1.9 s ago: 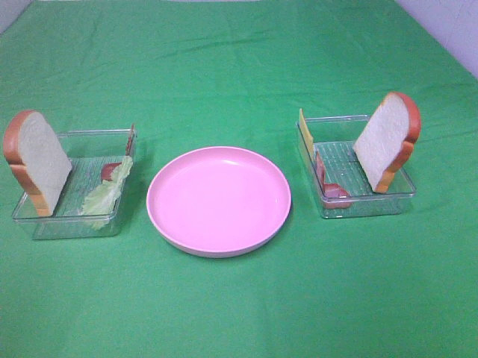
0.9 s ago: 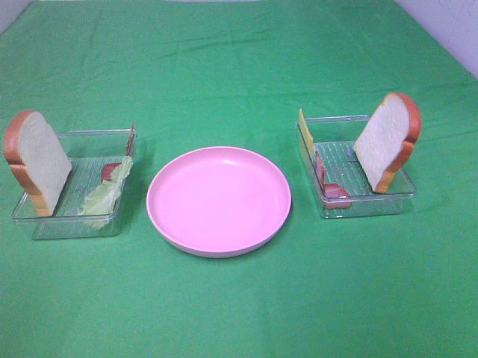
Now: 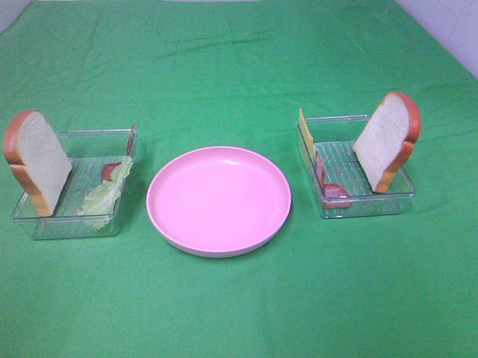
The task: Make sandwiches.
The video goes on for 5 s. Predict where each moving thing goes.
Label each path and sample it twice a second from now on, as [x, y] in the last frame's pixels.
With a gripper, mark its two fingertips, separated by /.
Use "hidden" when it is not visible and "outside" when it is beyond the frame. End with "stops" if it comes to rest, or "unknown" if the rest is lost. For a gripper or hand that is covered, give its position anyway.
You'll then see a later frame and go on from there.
white bread slice: [37, 163] [37, 163] [37, 163] [37, 163] [37, 163] [37, 163] [36, 137] [68, 68] [178, 101] [229, 161] [236, 183]
left gripper: outside outside outside [0, 148]/[49, 149] [1, 144]/[45, 144] [7, 140]/[37, 140] [6, 115]/[28, 115] [27, 45]/[50, 41] [139, 81]/[160, 76] [196, 141]/[216, 139] [202, 163]/[222, 160]

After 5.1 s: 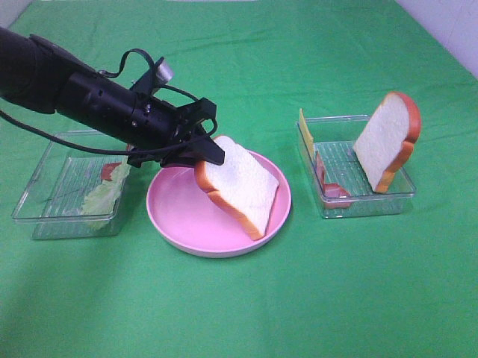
white bread slice: [237, 186] [231, 192] [220, 202] stops
green lettuce leaf: [106, 192] [106, 192] [106, 192] [106, 192] [106, 193] [105, 193] [104, 193] [102, 194] [107, 186] [149, 135] [229, 147]
left gripper: [202, 166]/[223, 163] [190, 170]/[233, 155] [174, 148]/[215, 136] [98, 152]/[150, 147] [68, 167]/[123, 166] [86, 183]/[137, 182] [99, 182]/[133, 181] [111, 179]/[123, 179] [116, 169]/[123, 169] [139, 116]/[146, 113] [222, 128]/[227, 124]

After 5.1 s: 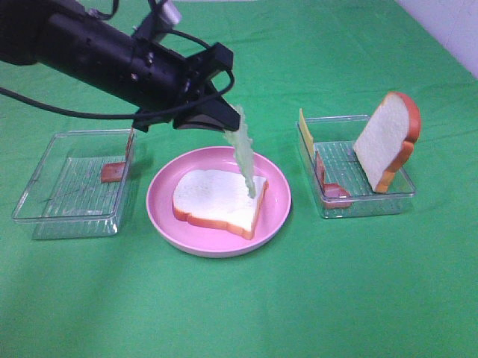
green lettuce leaf: [240, 149] [237, 188] [229, 182] [226, 187] [222, 191] stops
flat bacon strip: [121, 160] [121, 160] [121, 160] [121, 160] [121, 160] [121, 160] [121, 160] [121, 160] [121, 156] [151, 137] [232, 124]
left gripper: [234, 131]/[239, 126] [220, 171]/[226, 167] [209, 165]/[215, 162] [166, 127]/[191, 127] [123, 89]/[167, 91] [81, 109]/[130, 112] [89, 145]/[135, 147] [110, 143]/[135, 143] [123, 132]/[129, 132] [145, 110]/[151, 109] [213, 97]/[219, 93]

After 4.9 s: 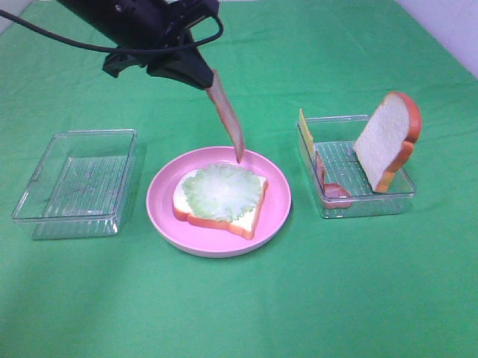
flat bacon strip: [226, 116] [265, 171] [225, 181] [222, 185] [215, 193] stops
left gripper: [206, 89]/[212, 85] [248, 144]/[254, 140] [200, 156]/[205, 154] [180, 149]/[203, 151] [134, 125]/[194, 131] outside outside outside outside outside outside

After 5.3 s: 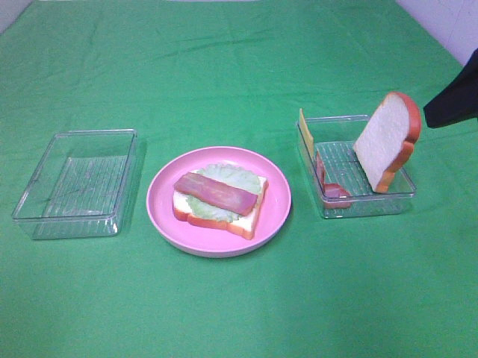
wavy bacon strip: [329, 184] [329, 184] [329, 184] [331, 184] [334, 166] [307, 128] [221, 133] [188, 174] [209, 183] [225, 192] [226, 192]
right gripper: [425, 113]/[429, 125] [342, 144]/[383, 143] [308, 157]/[343, 157] [316, 170]/[336, 168] [328, 151]/[334, 149] [307, 108]/[313, 108] [222, 111]/[227, 112] [193, 155]/[198, 156] [211, 168]/[235, 165] [220, 135]/[266, 135] [263, 115]/[306, 113]

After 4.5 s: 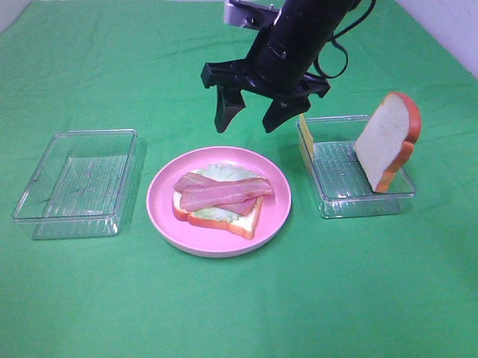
yellow cheese slice: [306, 138] [306, 138] [306, 138] [307, 139] [308, 129] [279, 119] [221, 158] [210, 179] [215, 188] stops
right gripper: [220, 132]/[268, 132] [266, 113]/[309, 112] [290, 116]/[327, 113] [294, 138]/[314, 136] [303, 130]/[310, 129] [279, 114]/[285, 115] [222, 150]/[228, 151] [221, 172]/[228, 171] [226, 177]/[260, 168] [291, 120]/[340, 113] [353, 79]/[408, 74]

